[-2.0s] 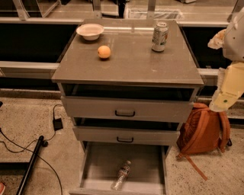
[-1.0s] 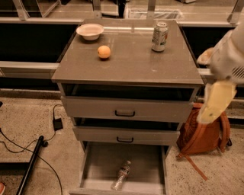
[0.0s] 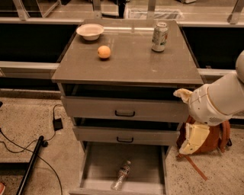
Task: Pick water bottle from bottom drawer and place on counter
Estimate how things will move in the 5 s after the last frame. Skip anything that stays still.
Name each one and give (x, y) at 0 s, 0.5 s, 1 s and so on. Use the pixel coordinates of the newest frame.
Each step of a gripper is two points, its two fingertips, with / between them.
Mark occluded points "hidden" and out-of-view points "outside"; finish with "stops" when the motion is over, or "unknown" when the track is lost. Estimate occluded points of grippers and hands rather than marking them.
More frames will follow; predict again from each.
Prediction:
robot gripper with yellow fingers: (174, 94)/(182, 152) (161, 117)/(169, 169) (153, 131)/(165, 179) (149, 134)/(161, 180) (138, 140)/(152, 182) (133, 145)/(149, 183) (130, 146)/(148, 183) (124, 150)/(142, 183) (122, 157)/(139, 187) (118, 160)/(134, 189) (115, 166)/(128, 189)

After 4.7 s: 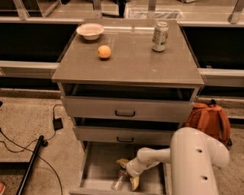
clear plastic water bottle: (121, 176) (122, 177) (122, 177) (122, 177) (128, 172) (138, 164) (147, 156) (161, 140) (165, 134) (177, 122) (193, 103)
robot gripper with yellow fingers: (116, 161)/(133, 190) (115, 169)/(126, 188) (114, 172)/(123, 187) (115, 174)/(121, 185) (122, 168)/(126, 180) (132, 159)/(135, 171) (143, 149)/(143, 163) (156, 133)/(157, 147) (161, 126)/(161, 141) (172, 115)/(173, 130) (187, 96)/(189, 112)

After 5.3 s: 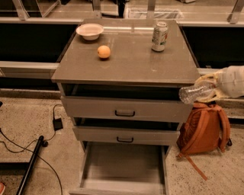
clear plastic water bottle: (201, 91) (208, 74) (208, 66) (202, 59) (185, 49) (169, 46) (154, 51) (148, 54) (145, 59) stops
robot gripper with yellow fingers: (195, 83)/(198, 101) (200, 65)/(206, 84) (199, 57)/(206, 78) (193, 50)/(201, 71) (177, 40)/(182, 61) (161, 36)/(163, 56) (146, 41)/(148, 59) (139, 46)/(140, 63) (136, 50)/(136, 67) (136, 51)/(137, 67) (136, 47)/(137, 69)

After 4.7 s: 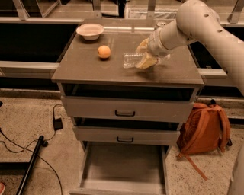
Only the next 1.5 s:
clear plastic water bottle: (145, 59) (144, 59) (142, 63) (144, 65)
robot gripper with yellow fingers: (136, 51)/(137, 67) (136, 44)/(137, 69) (141, 32)/(141, 78) (143, 32)/(145, 78)

